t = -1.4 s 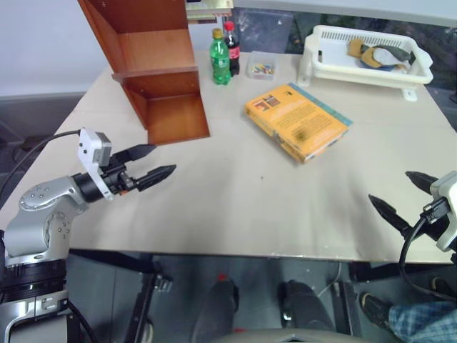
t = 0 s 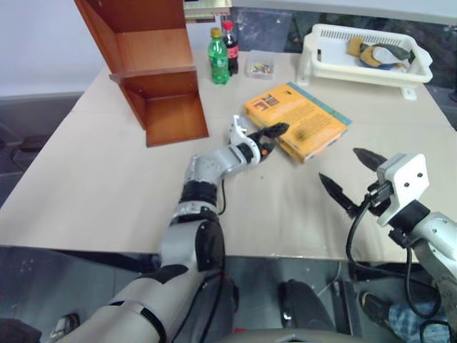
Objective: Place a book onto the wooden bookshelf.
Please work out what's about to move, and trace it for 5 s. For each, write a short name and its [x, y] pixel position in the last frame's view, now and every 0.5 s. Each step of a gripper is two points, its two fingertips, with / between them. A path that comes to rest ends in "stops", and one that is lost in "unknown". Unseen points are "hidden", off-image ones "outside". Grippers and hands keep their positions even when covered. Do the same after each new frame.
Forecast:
thick orange book: [297, 121] [297, 121] [298, 120] [293, 118] [303, 96] [292, 66] [217, 49] [155, 51] [152, 61] stops
left gripper: [289, 126]/[283, 144] [285, 121]/[282, 141] [284, 123]/[283, 137] [278, 120]/[278, 133] [284, 107]/[281, 113] [265, 85]/[258, 81] [202, 59]/[196, 49] [152, 51]/[146, 37] [150, 67]/[143, 45] [168, 82]/[144, 37] [233, 66]/[179, 36]
right gripper: [318, 173]/[353, 149] [312, 173]/[349, 150] [316, 173]/[355, 151] [316, 171]/[355, 149] [314, 167]/[354, 144] [311, 161]/[349, 137] [300, 145]/[337, 120] [298, 116]/[336, 87] [304, 113]/[342, 81] [308, 122]/[344, 88] [311, 140]/[345, 111]

